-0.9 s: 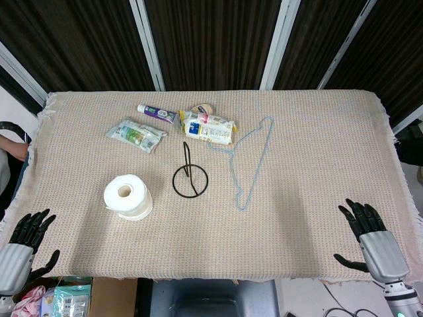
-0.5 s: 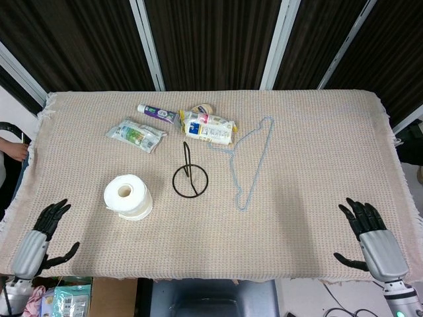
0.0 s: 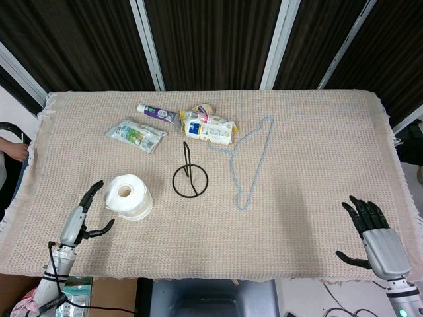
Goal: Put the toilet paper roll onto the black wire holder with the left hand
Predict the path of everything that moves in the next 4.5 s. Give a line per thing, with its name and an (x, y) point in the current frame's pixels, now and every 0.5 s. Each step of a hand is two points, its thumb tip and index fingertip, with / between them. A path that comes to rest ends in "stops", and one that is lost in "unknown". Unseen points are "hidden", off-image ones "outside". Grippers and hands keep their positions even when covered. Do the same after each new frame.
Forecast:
white toilet paper roll: (129, 197) (129, 197) (132, 196) (131, 190) (131, 164) (157, 130) (175, 131) (185, 138) (188, 157) (190, 170)
left robot hand: (113, 220)/(102, 183) (126, 214)/(115, 178) (132, 209)/(123, 174) (132, 203)/(125, 172) (129, 181)/(121, 145) (156, 148)/(146, 107) (174, 146)/(167, 109) (186, 152)/(180, 116) (186, 160)/(178, 120) (160, 186)/(156, 147)
right robot hand: (336, 252)/(342, 203) (336, 254)/(341, 204) (339, 253)/(346, 204) (340, 254)/(348, 205) (341, 258)/(348, 207) (344, 257)/(351, 206) (348, 255)/(356, 204) (350, 254)/(359, 202) (349, 257)/(358, 204) (348, 260)/(356, 208)

